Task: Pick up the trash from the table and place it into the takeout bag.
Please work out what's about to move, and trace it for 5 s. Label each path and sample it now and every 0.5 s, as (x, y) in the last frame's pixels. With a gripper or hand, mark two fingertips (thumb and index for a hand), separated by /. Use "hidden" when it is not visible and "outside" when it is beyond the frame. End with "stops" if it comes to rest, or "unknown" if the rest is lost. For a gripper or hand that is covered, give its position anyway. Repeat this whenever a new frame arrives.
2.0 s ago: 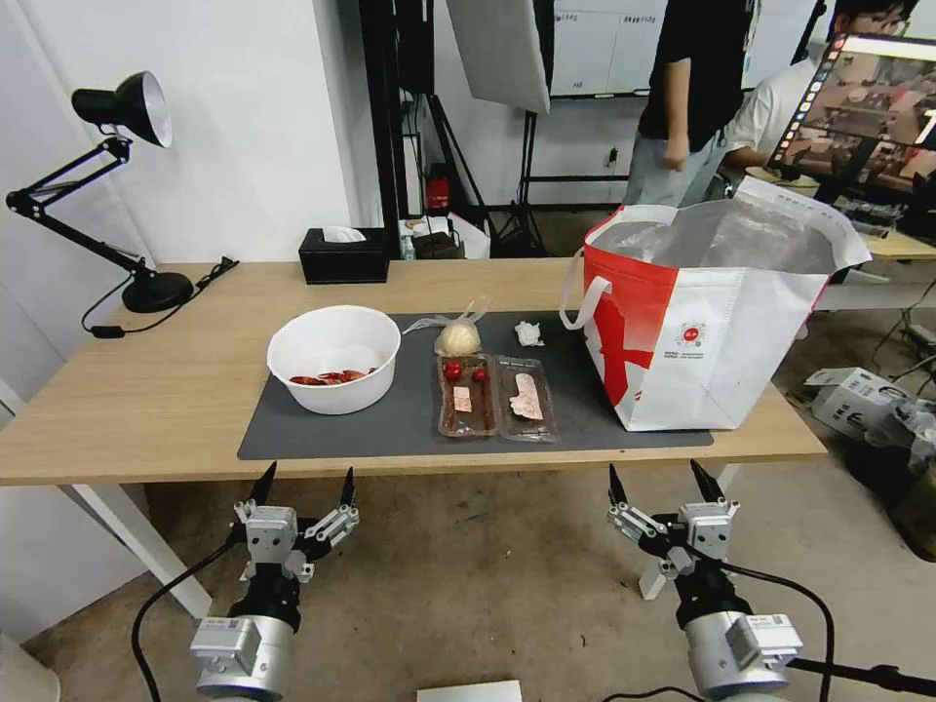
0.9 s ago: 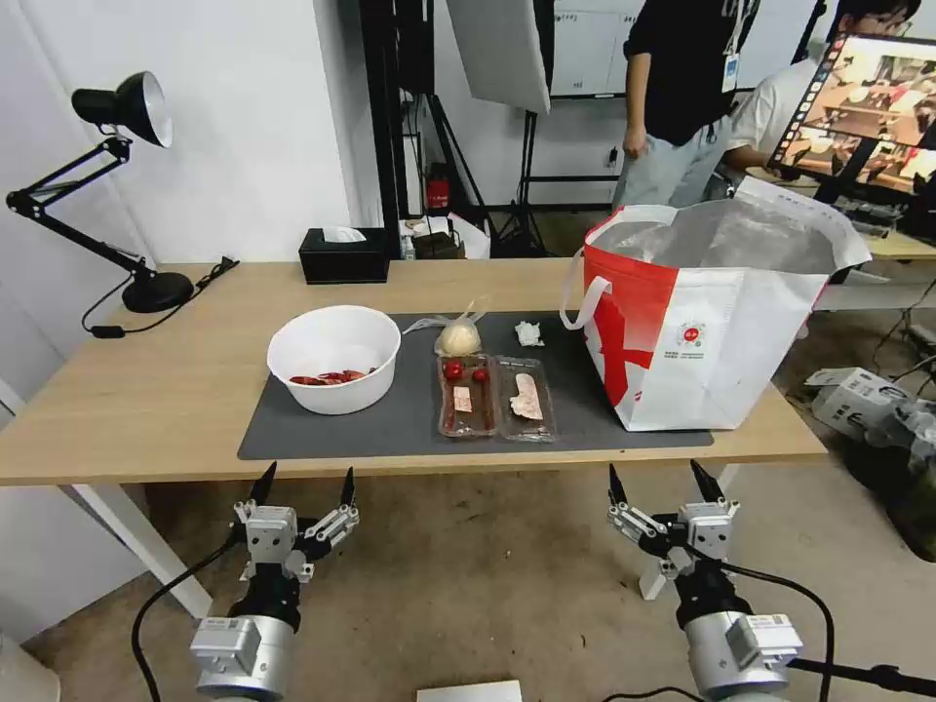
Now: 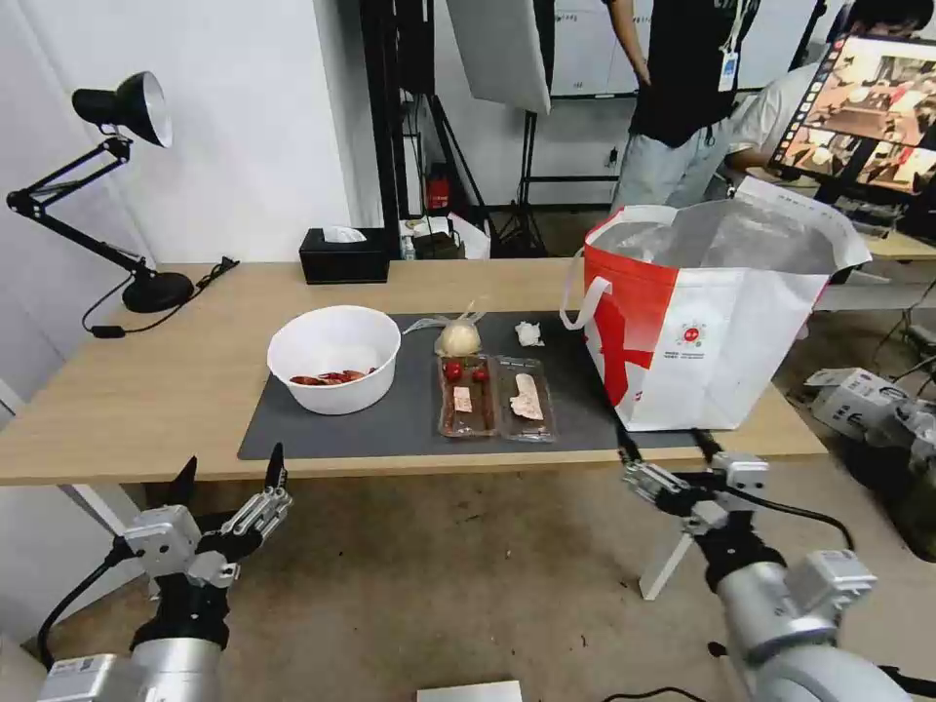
clear plastic clamshell box: (496, 398) (496, 398) (496, 398) (496, 398) (496, 398) (496, 398) (498, 395) (498, 383) (477, 378) (467, 382) (469, 388)
human hand on the left: (651, 82)/(648, 91) (651, 92)/(646, 102) (639, 161)/(630, 168) (656, 165)/(648, 172) (654, 168)/(646, 176) (651, 169)/(644, 175) (650, 166)/(643, 172) (653, 166)/(645, 172) (659, 168)/(650, 174) stops
robot's left gripper: (190, 465)/(279, 447) (188, 479)/(278, 462) (181, 488)/(273, 471) (179, 489)/(271, 472) (176, 489)/(268, 472) (175, 489)/(267, 471) (174, 490)/(266, 471) (172, 490)/(264, 470) (166, 487)/(258, 466) (164, 483)/(256, 461) (214, 475)/(295, 456)
robot's right gripper: (689, 432)/(617, 429) (584, 459)/(536, 434) (534, 448)/(501, 406) (505, 445)/(478, 397) (499, 445)/(478, 395) (504, 441)/(485, 389) (508, 436)/(490, 384) (521, 415)/(485, 377) (514, 405)/(462, 390) (516, 392)/(462, 380) (505, 340)/(468, 340)

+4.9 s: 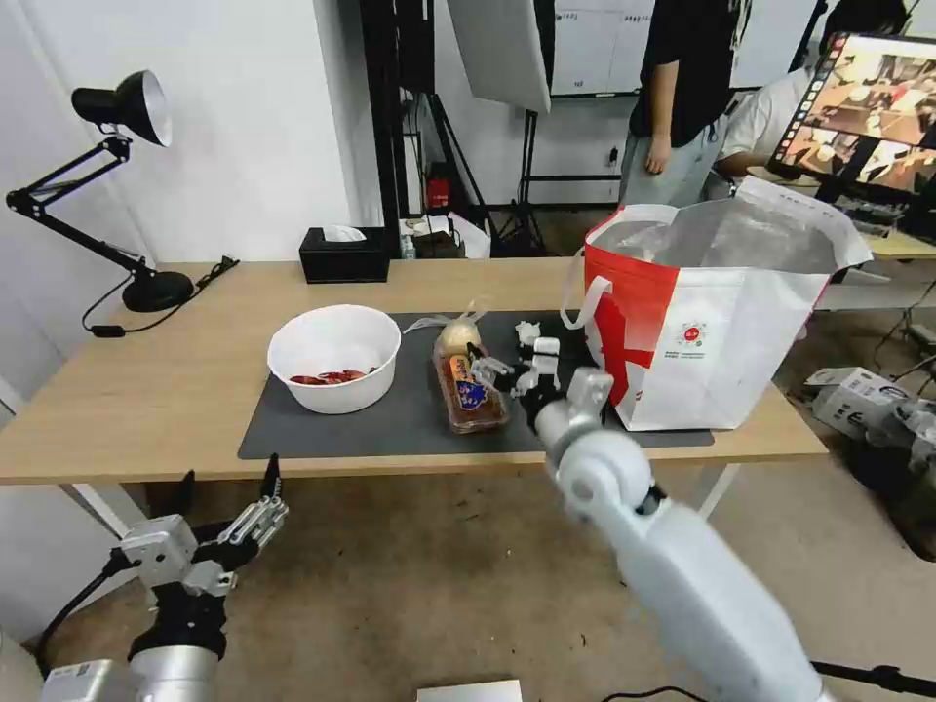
clear plastic clamshell box: (469, 388) (469, 388) (469, 388) (467, 387) (466, 387) (464, 387) (466, 387) (473, 384) (466, 373) (481, 328) (543, 256)
human hand on the left: (663, 170)/(654, 175) (663, 170)/(654, 175) (655, 165)/(646, 171) (648, 165)/(639, 171) (642, 166)/(634, 172) (638, 168)/(630, 174) (635, 170)/(628, 175) (637, 170)/(630, 175) (632, 165)/(624, 171) (622, 159)/(615, 166) (613, 157)/(606, 164)
robot's left gripper: (196, 478)/(281, 457) (290, 439)/(359, 427) (366, 424)/(429, 421) (409, 400)/(466, 401) (434, 398)/(487, 395) (434, 399)/(486, 398) (450, 398)/(485, 398) (465, 396)/(471, 396) (456, 386)/(456, 386) (432, 347)/(433, 347) (544, 251)/(544, 251)
robot's right gripper: (514, 345)/(469, 343) (479, 343)/(466, 346) (484, 370)/(483, 370) (478, 367)/(478, 367) (479, 370)/(478, 370) (475, 370)/(475, 370) (478, 371)/(478, 371) (481, 365)/(481, 365) (510, 339)/(508, 340) (570, 403)/(539, 423) (657, 454)/(591, 490)

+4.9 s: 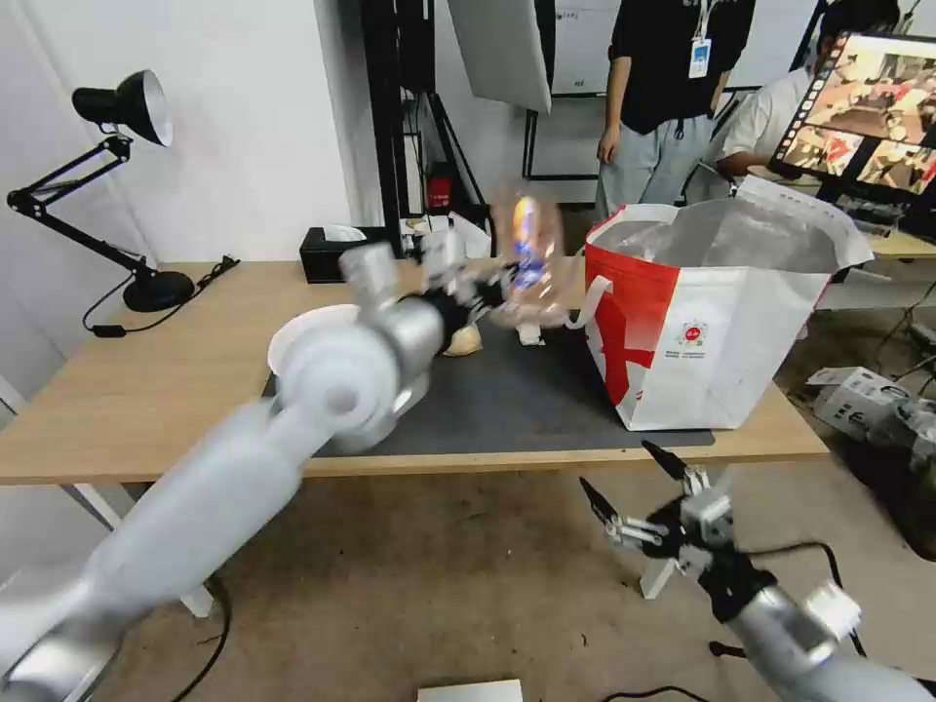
clear plastic clamshell box: (529, 257) (599, 253) (669, 248) (739, 243) hidden hidden hidden hidden hidden hidden hidden
human hand on the left: (614, 156)/(607, 164) (610, 160)/(603, 167) (606, 163)/(599, 170) (603, 167)/(595, 173) (602, 169)/(594, 176) (600, 171)/(593, 178) stops
robot's left gripper: (516, 265)/(516, 265) (631, 179)/(632, 179) (686, 160)/(687, 160) (684, 192)/(707, 203) (588, 145)/(656, 153) (407, 233)/(477, 236) (264, 352)/(342, 348) (242, 435)/(331, 431) (236, 429)/(326, 424) (224, 444)/(315, 436) (223, 442)/(314, 434)
robot's right gripper: (646, 444)/(584, 480) (689, 498)/(616, 530) (699, 490)/(623, 519) (706, 479)/(629, 504) (699, 468)/(622, 492) (692, 426)/(614, 447) (705, 433)/(625, 448) (729, 442)/(644, 450) (668, 417)/(597, 428) (578, 350)/(523, 362) (537, 316)/(485, 319)

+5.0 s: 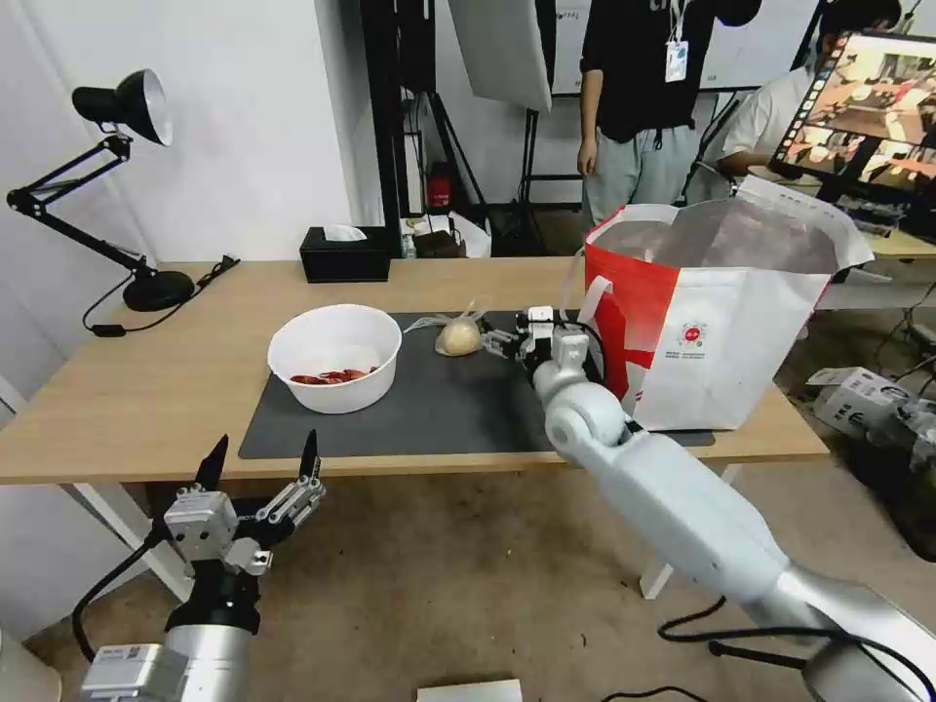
crumpled white tissue: hidden hidden hidden hidden hidden (502, 300) (509, 245) (518, 173) hidden hidden hidden
human hand on the left: (594, 171)/(586, 177) (594, 171)/(586, 177) (594, 171)/(586, 177) (594, 171)/(586, 177) (594, 171)/(586, 177) (596, 171)/(588, 177) outside outside outside outside (614, 159)/(606, 166)
robot's left gripper: (223, 442)/(314, 434) (224, 436)/(315, 428) (222, 434)/(313, 425) (224, 431)/(314, 423) (225, 429)/(316, 421) (226, 428)/(317, 421) (224, 427)/(315, 420) (225, 423)/(316, 415) (225, 422)/(316, 414) (226, 428)/(317, 420) (226, 433)/(316, 424)
robot's right gripper: (537, 316)/(485, 319) (540, 326)/(491, 321) (541, 326)/(494, 318) (539, 329)/(504, 321) (525, 334)/(516, 331) (522, 316)/(522, 316) (469, 252)/(468, 252) (570, 163)/(569, 163) (684, 210)/(679, 209) (697, 206)/(652, 197) (663, 295)/(591, 306)

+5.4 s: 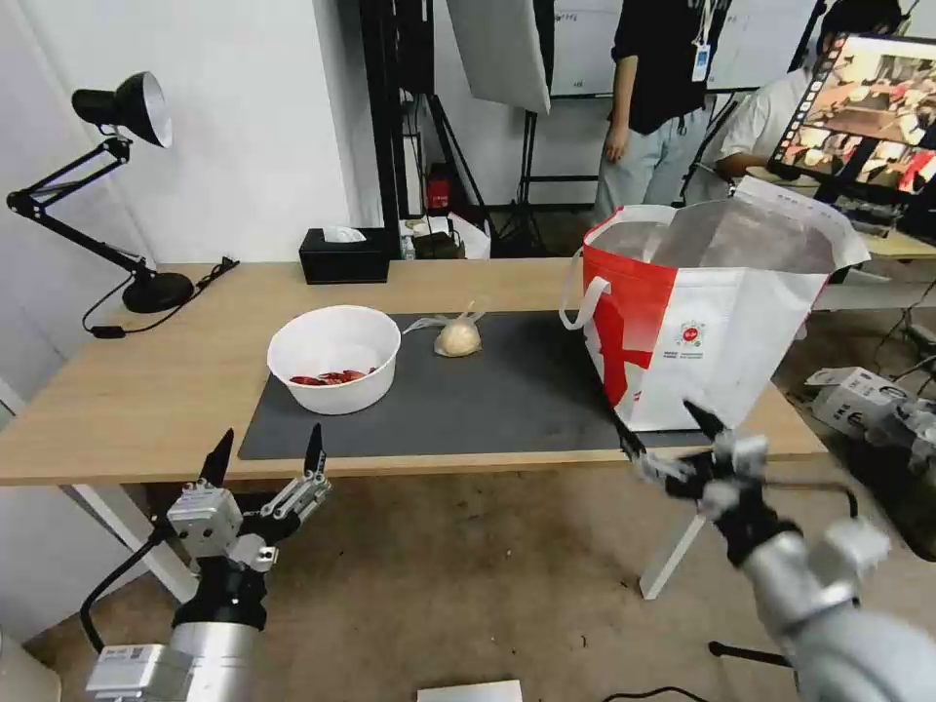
bun in a plastic bag: (456, 335) (456, 335) (456, 335) (456, 335) (456, 335) (456, 335) (456, 335) (458, 333) (459, 307) (453, 244) (559, 237)
human hand on the left: (620, 156)/(611, 162) (627, 156)/(618, 162) (630, 157)/(621, 163) (634, 158)/(625, 164) (637, 158)/(628, 164) stops
robot's left gripper: (228, 436)/(318, 428) (240, 446)/(328, 438) (237, 447)/(327, 439) (234, 458)/(326, 452) (228, 456)/(320, 448) (225, 453)/(317, 444) (222, 450)/(314, 441) (222, 447)/(314, 439) stops
robot's right gripper: (688, 403)/(618, 419) (715, 431)/(638, 442) (702, 406)/(628, 414) (597, 322)/(540, 334) (505, 293)/(454, 298) (486, 301)/(440, 302) (479, 327)/(439, 327) (474, 335)/(453, 334) (475, 332)/(472, 332) (469, 231)/(466, 232) (651, 156)/(647, 156)

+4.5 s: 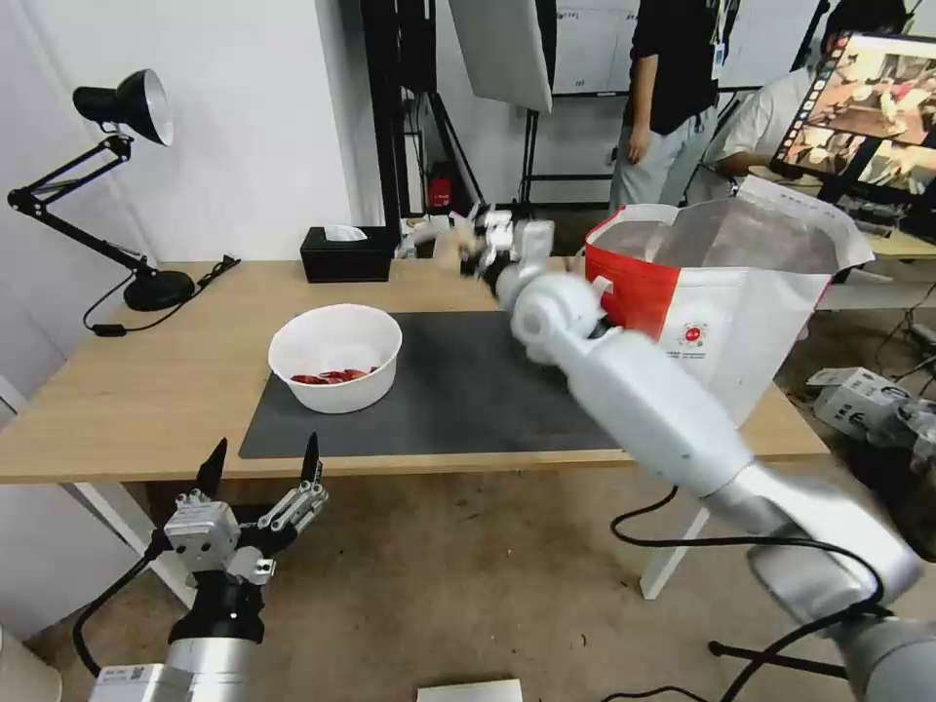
bun in a plastic bag: (453, 244) (559, 237) (665, 230) hidden hidden hidden hidden hidden hidden hidden hidden
robot's left gripper: (221, 446)/(314, 437) (223, 440)/(316, 432) (222, 439)/(315, 431) (219, 442)/(314, 434) (218, 444)/(313, 435) (224, 444)/(318, 437) (236, 445)/(329, 440) (230, 400)/(310, 392) (215, 324)/(283, 322) (251, 326)/(308, 327) (261, 339)/(315, 344)
robot's right gripper: (469, 231)/(466, 232) (651, 156)/(647, 156) (703, 214)/(672, 215) (735, 201)/(662, 203) (685, 253)/(612, 266) (725, 414)/(646, 426) (736, 429)/(651, 437) (721, 427)/(638, 436) (699, 429)/(620, 440) (709, 429)/(631, 439) (714, 429)/(635, 436)

